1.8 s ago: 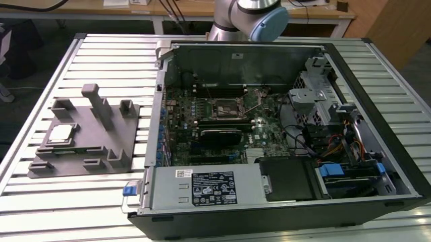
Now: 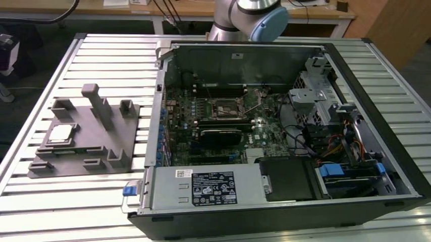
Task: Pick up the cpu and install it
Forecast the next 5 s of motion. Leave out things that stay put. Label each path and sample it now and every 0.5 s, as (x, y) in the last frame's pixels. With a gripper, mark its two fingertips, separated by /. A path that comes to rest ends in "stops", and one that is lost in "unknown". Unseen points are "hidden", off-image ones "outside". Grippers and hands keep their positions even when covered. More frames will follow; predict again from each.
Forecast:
gripper: (20, 90)/(20, 90) (24, 92)/(23, 92) (27, 94)/(26, 94) (29, 96)/(28, 96) (29, 97)/(29, 97) (31, 99)/(30, 99) (32, 101)/(31, 101) (34, 102)/(31, 102) (40, 103)/(27, 104) (46, 106)/(25, 107) (51, 108)/(24, 110)

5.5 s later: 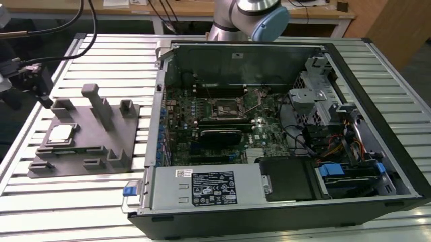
gripper: (54, 111)/(27, 113) (58, 113)/(31, 115) (60, 114)/(34, 116) (61, 116)/(35, 118) (63, 119)/(37, 121) (64, 121)/(39, 123) (66, 123)/(41, 124) (68, 124)/(43, 126) (69, 125)/(44, 127) stops

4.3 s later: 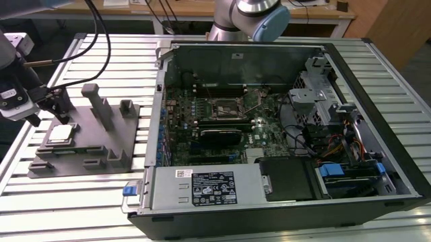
gripper: (69, 126)/(45, 128) (70, 127)/(46, 129) (73, 128)/(45, 130) (74, 130)/(47, 132) (75, 130)/(48, 133) (75, 131)/(49, 134) (76, 132)/(49, 135) stops

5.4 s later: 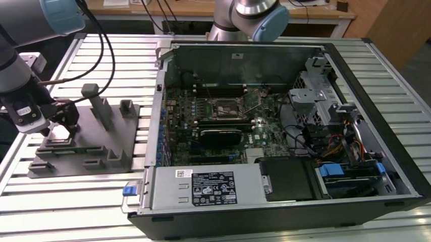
square silver CPU: (61, 133) (61, 133) (61, 133) (61, 133) (61, 133) (61, 133) (61, 132) (59, 131) (58, 130) (57, 128) (55, 126)

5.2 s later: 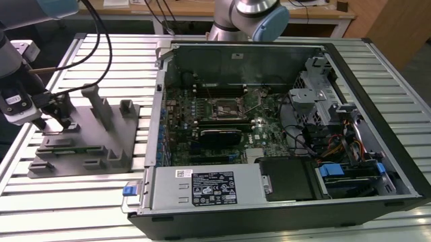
square silver CPU: (55, 125) (52, 123) (51, 120) (49, 119) (47, 117) (45, 115) (44, 113) (44, 112) (43, 111) stops
gripper: (70, 129)/(50, 130) (68, 127)/(48, 128) (66, 125)/(46, 126) (65, 123)/(44, 124) (64, 122)/(43, 123) (63, 119)/(41, 120) (62, 118)/(41, 119) (61, 116)/(39, 118) stops

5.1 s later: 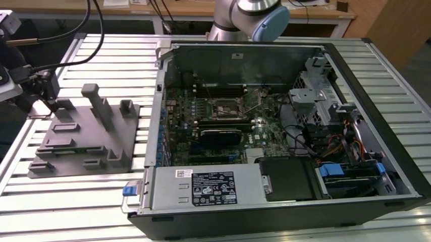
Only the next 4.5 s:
square silver CPU: (40, 109) (40, 109) (40, 108) (40, 108) (39, 107) (38, 106) (36, 105) (35, 104) (34, 102) (32, 100)
gripper: (59, 114)/(37, 115) (58, 114)/(37, 115) (58, 113)/(36, 115) (58, 113)/(36, 114) (57, 112)/(35, 113) (57, 111)/(34, 112) (56, 110)/(33, 111) (55, 109)/(32, 110) (53, 107)/(31, 108) (52, 106)/(29, 107)

